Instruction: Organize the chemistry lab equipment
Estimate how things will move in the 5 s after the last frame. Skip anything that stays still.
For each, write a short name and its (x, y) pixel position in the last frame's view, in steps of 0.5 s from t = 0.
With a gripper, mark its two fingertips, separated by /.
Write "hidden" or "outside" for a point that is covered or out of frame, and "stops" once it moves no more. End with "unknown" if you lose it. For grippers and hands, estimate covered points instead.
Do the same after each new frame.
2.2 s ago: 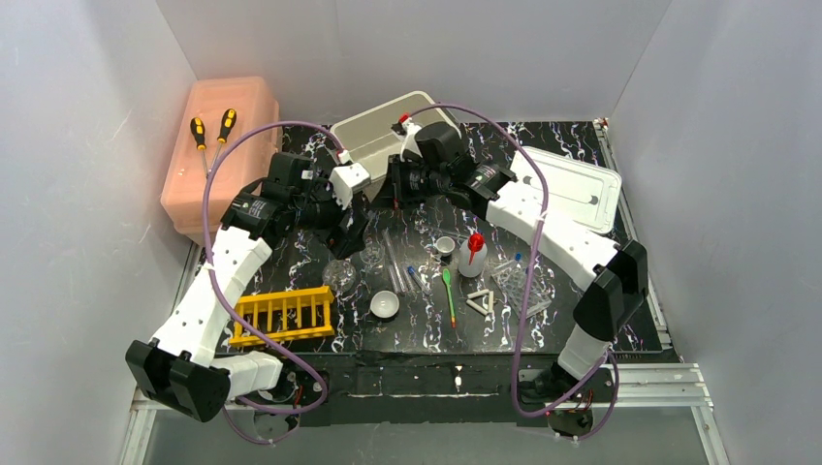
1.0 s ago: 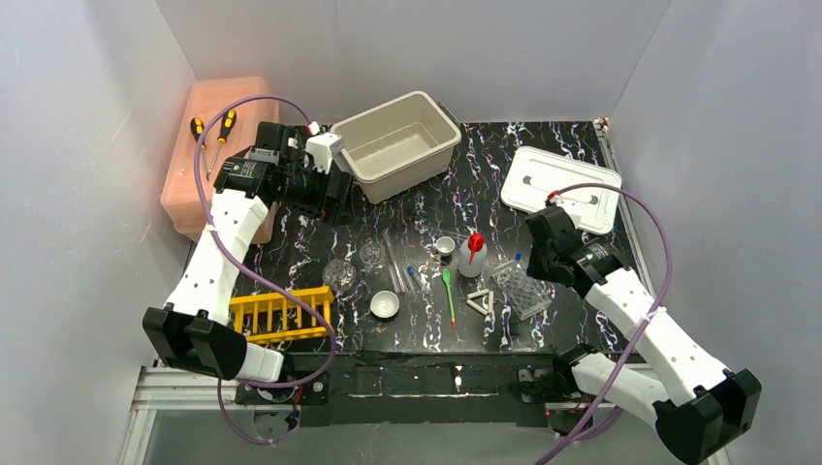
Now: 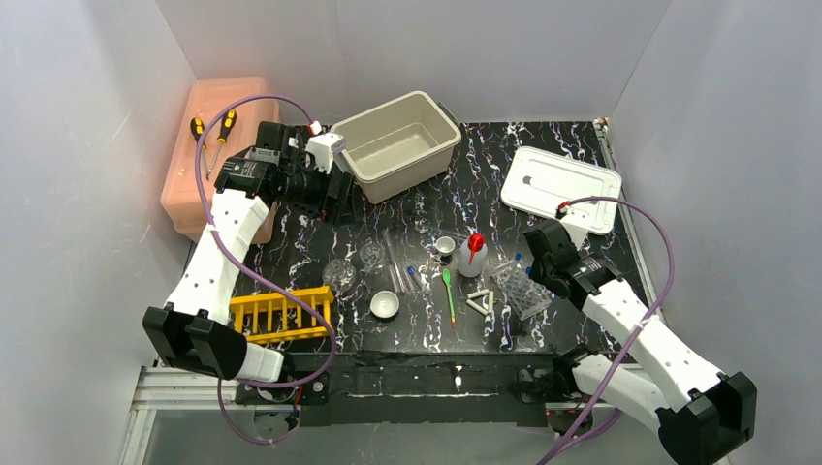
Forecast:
robot's right gripper: (545, 270)/(545, 270) (544, 269)/(544, 269) (545, 272)/(545, 272) (545, 277)/(545, 277) (541, 283)/(543, 284) (533, 268)/(548, 273) (436, 233)/(449, 230) (405, 267)/(417, 260) stops

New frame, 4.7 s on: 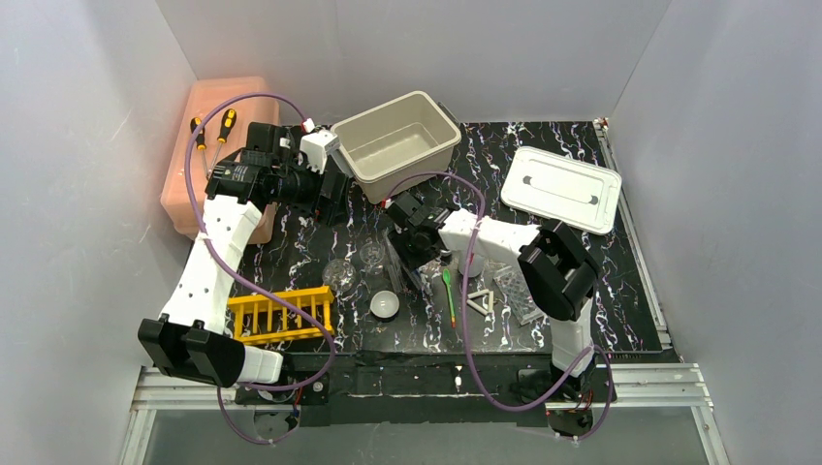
blue-capped tube: (416, 279) (416, 279) (415, 277) (413, 261) (379, 212) (366, 197) (358, 192) (351, 197) (353, 203) stops
robot's left gripper: (316, 203)/(349, 218) (317, 203)/(349, 219) (317, 203)/(349, 219) (325, 217)/(355, 231) (346, 211)/(370, 226) (356, 202)/(372, 213) (363, 206)/(366, 208) (355, 211)/(358, 214) (355, 215)/(358, 219) (354, 217)/(357, 221) (346, 210)/(370, 237)
robot's right gripper: (409, 269)/(421, 263) (412, 266)/(420, 262) (418, 270)/(424, 266) (419, 260)/(422, 258) (374, 182)/(378, 181) (359, 184)/(362, 184) (356, 185)/(360, 185) (358, 177)/(375, 175) (350, 195)/(364, 192) (352, 198)/(355, 198) (372, 212)/(375, 211)

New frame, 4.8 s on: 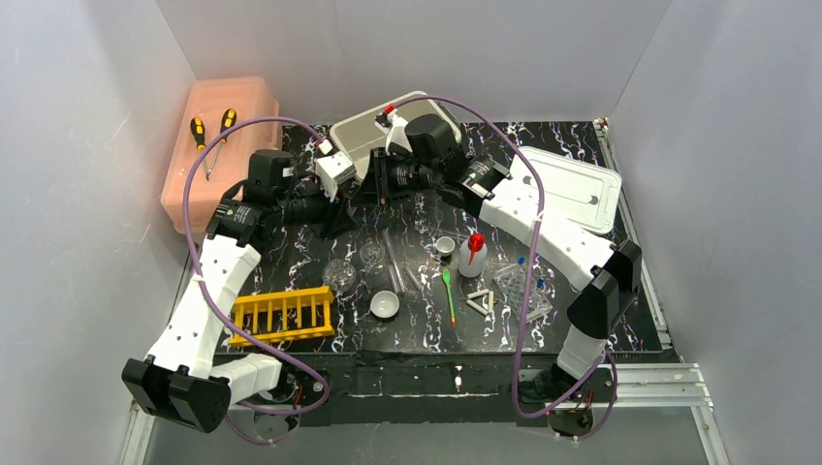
blue-capped tube: (357, 203) hidden hidden hidden hidden hidden hidden hidden hidden (518, 276) hidden
robot's left gripper: (353, 218)/(358, 225) (344, 209)/(369, 233) (334, 222)/(364, 235) (328, 218)/(359, 231) (327, 217)/(357, 230) stops
robot's right gripper: (353, 200)/(356, 200) (413, 218)/(417, 217) (499, 242)/(503, 241) (518, 256)/(522, 257) (517, 256)/(522, 256) (518, 258)/(522, 258) (518, 260)/(522, 260) (519, 265)/(523, 265) (518, 272)/(522, 273) (508, 253)/(525, 255) (466, 230)/(482, 229)

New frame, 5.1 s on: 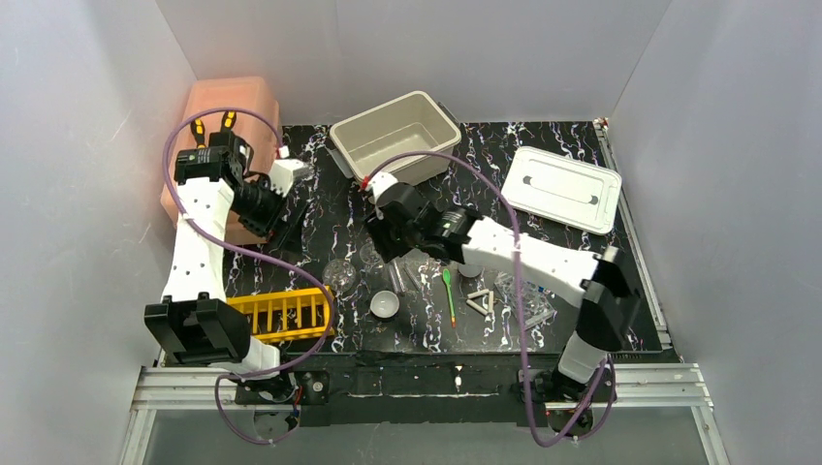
yellow test tube rack: (283, 316) (283, 316) (283, 316) (283, 316) (283, 307) (282, 304) (281, 303) (278, 300) (271, 301) stops
round glass flask: (339, 275) (339, 275) (339, 275) (339, 275) (341, 270) (343, 268) (347, 267) (353, 266) (359, 265) (364, 266) hidden
small glass beaker: (371, 254) hidden hidden hidden hidden hidden hidden (390, 265) hidden (389, 263) hidden
robot's left gripper: (275, 233)/(302, 251) (270, 282)/(287, 308) (276, 291)/(290, 315) (287, 294)/(294, 305) (298, 288)/(304, 295) (295, 288)/(299, 292) (294, 287)/(299, 292) (293, 281)/(299, 285) (297, 279)/(307, 285) (281, 208)/(312, 220) (205, 275)/(248, 281)
robot's right gripper: (378, 247)/(394, 235) (350, 259)/(362, 247) (355, 261)/(360, 256) (381, 261)/(382, 260) (381, 261)/(392, 250) (343, 257)/(356, 245) (333, 268)/(346, 255) (341, 258)/(347, 253) (358, 259)/(368, 250) (332, 258)/(352, 235) (277, 311)/(287, 284)

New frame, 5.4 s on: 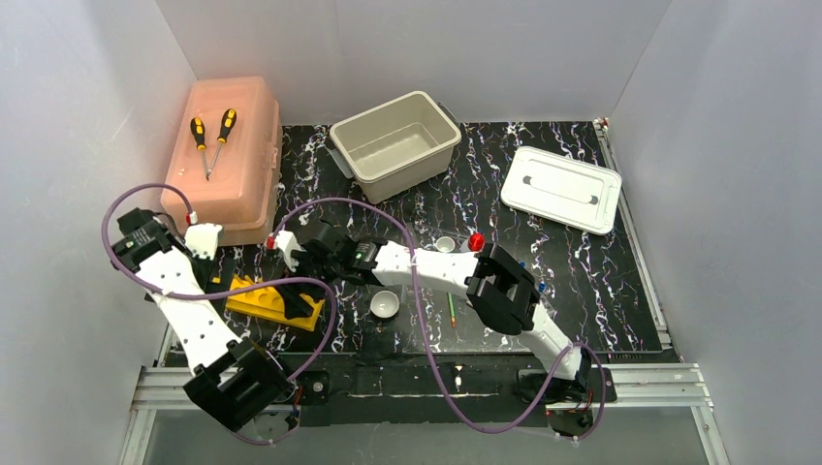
yellow test tube rack: (272, 302) (274, 306) (284, 295) (301, 280) (310, 272) (315, 268) (314, 261) stops
robot's left gripper: (177, 304)/(223, 312) (190, 311)/(230, 321) (211, 290)/(245, 305) (261, 271)/(285, 294) (266, 257)/(291, 282) (248, 249)/(278, 268) (259, 224)/(290, 241) (257, 205)/(292, 221) (282, 212)/(315, 220) (293, 218)/(325, 222) (301, 218)/(331, 221)
robot's right gripper: (285, 316)/(295, 293) (292, 304)/(292, 303) (326, 306)/(326, 306) (348, 276)/(350, 274) (336, 274)/(338, 271) (331, 281)/(332, 280) (312, 295)/(316, 289) (315, 264)/(327, 249) (392, 206)/(404, 200) (408, 229)/(417, 224) (410, 233)/(418, 229)

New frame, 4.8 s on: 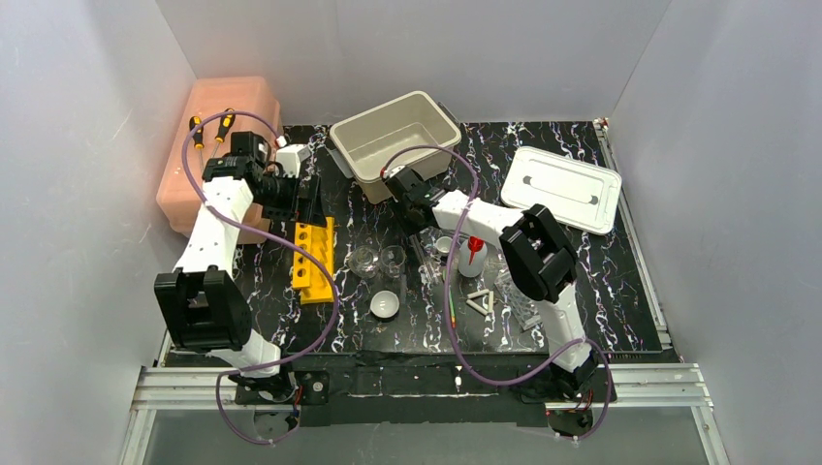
long glass test tube: (419, 253) (420, 253) (422, 251) (407, 233) (374, 218) (338, 216) (320, 221) (310, 224) (306, 225) (306, 230) (306, 238)
robot's left gripper: (296, 220)/(326, 224) (303, 220)/(332, 224) (315, 230)/(338, 241) (320, 231)/(343, 244) (287, 171)/(318, 177) (291, 193)/(315, 200) (305, 206)/(325, 219) (289, 211)/(316, 222) (226, 184)/(261, 180) (225, 191)/(259, 185) (223, 192)/(258, 187)
robot's right gripper: (409, 229)/(417, 225) (411, 233)/(416, 230) (409, 230)/(415, 228) (400, 200)/(406, 197) (354, 181)/(359, 178) (325, 176)/(330, 172) (310, 181)/(314, 177) (299, 196)/(303, 192) (291, 203)/(295, 198) (290, 207)/(293, 203) (290, 210)/(293, 205)

